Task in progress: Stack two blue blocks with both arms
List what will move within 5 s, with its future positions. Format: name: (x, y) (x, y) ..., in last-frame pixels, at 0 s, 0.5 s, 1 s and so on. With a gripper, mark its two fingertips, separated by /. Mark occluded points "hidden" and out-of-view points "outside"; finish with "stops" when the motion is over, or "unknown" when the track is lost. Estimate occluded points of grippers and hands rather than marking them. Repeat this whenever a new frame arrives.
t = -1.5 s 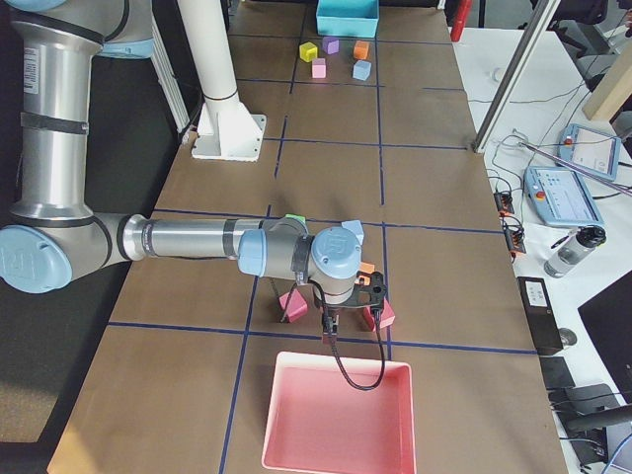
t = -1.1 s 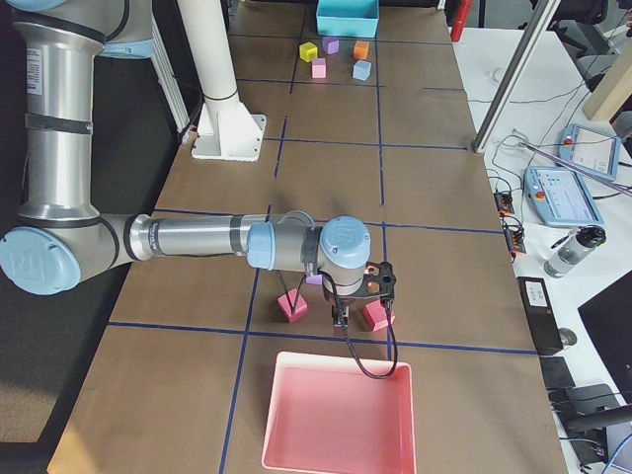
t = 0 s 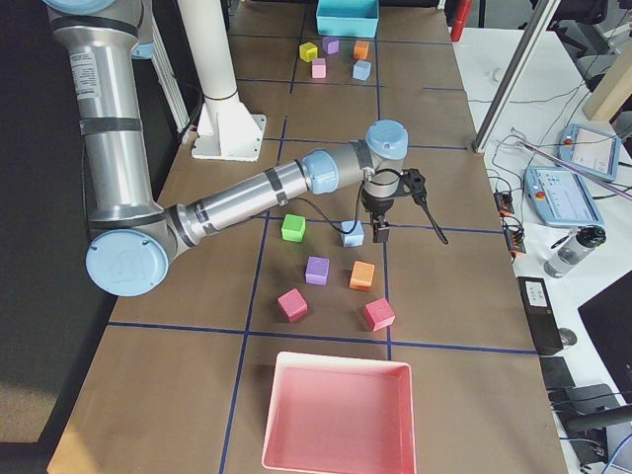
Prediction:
light blue block: (352, 233) (352, 233) (352, 233) (352, 233) (352, 233) (352, 227) (353, 212) (351, 180) (348, 148) (346, 135) (346, 137)
robot's right gripper: (370, 215)/(378, 243) (364, 200)/(369, 223) (356, 209)/(361, 231) (351, 217)/(356, 238) (350, 223)/(355, 243) (351, 227)/(354, 240) (352, 204)/(355, 217) (353, 160)/(355, 171) (350, 132)/(349, 141) stops

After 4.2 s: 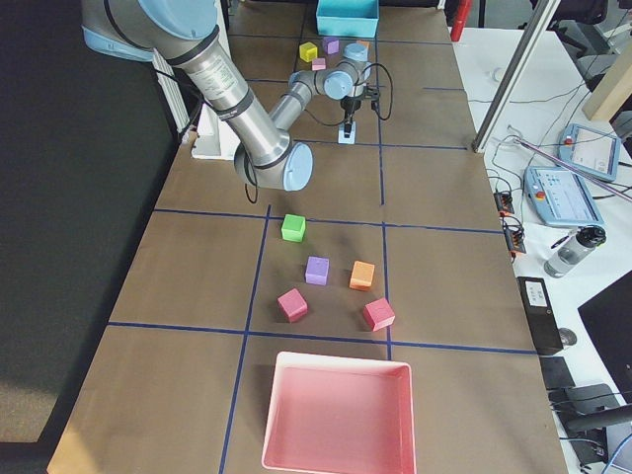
robot's left gripper: outside outside outside outside outside outside outside/(360, 7) (365, 28)/(358, 36) (363, 50)/(357, 58) (366, 57)/(360, 67) (363, 64)/(356, 72)
robot's right gripper: (348, 129)/(347, 138) (346, 132)/(345, 140) (347, 133)/(346, 143) (348, 129)/(347, 143) (349, 115)/(347, 130) (355, 102)/(352, 117) (378, 122)/(377, 141) (393, 157)/(398, 179) (396, 185)/(404, 209) (399, 202)/(408, 227) (399, 205)/(408, 230)

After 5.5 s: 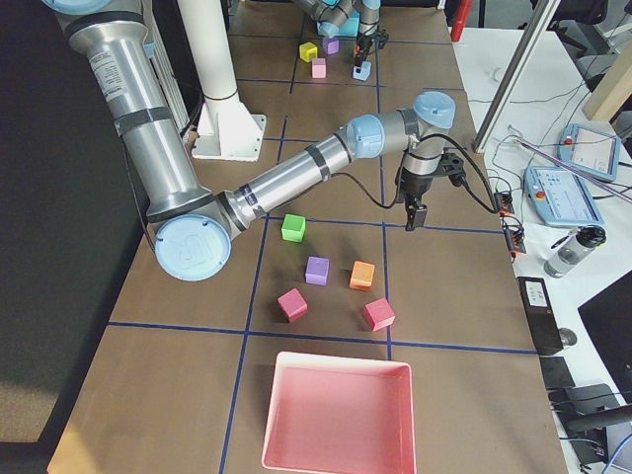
light blue block: (361, 70) (363, 63) (364, 57) (359, 76) (354, 96) (349, 115) (348, 119) (348, 122) stops
robot's left gripper: (361, 67)/(357, 73) (362, 58)/(359, 63) (362, 53)/(361, 59) (357, 68)/(355, 74) (347, 91)/(345, 97) (346, 111)/(345, 118) (347, 117)/(347, 124) (345, 119)/(345, 126) stops
robot's right gripper: (399, 204)/(409, 230) (394, 220)/(403, 248) (360, 269)/(368, 302) (350, 289)/(357, 323) (352, 283)/(355, 318) (351, 279)/(354, 314) stops

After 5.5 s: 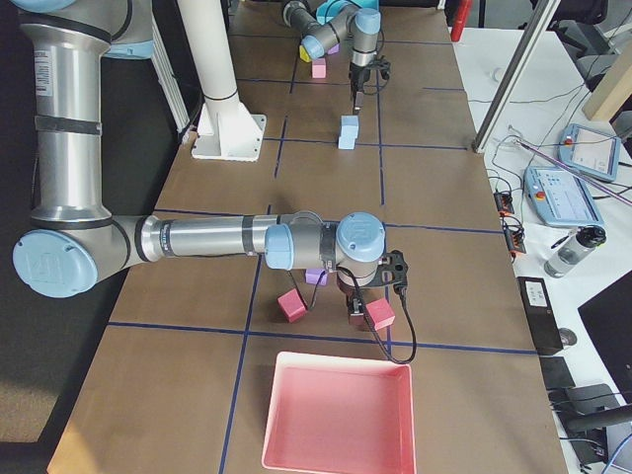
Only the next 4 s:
robot's left gripper: (352, 103)/(354, 115) (350, 71)/(350, 82) (359, 31)/(356, 41) outside/(364, 6) outside outside stops
robot's right gripper: (350, 281)/(353, 315) (342, 293)/(344, 328) (342, 296)/(343, 331) (343, 290)/(346, 325) (344, 289)/(346, 324) (339, 293)/(340, 328) stops

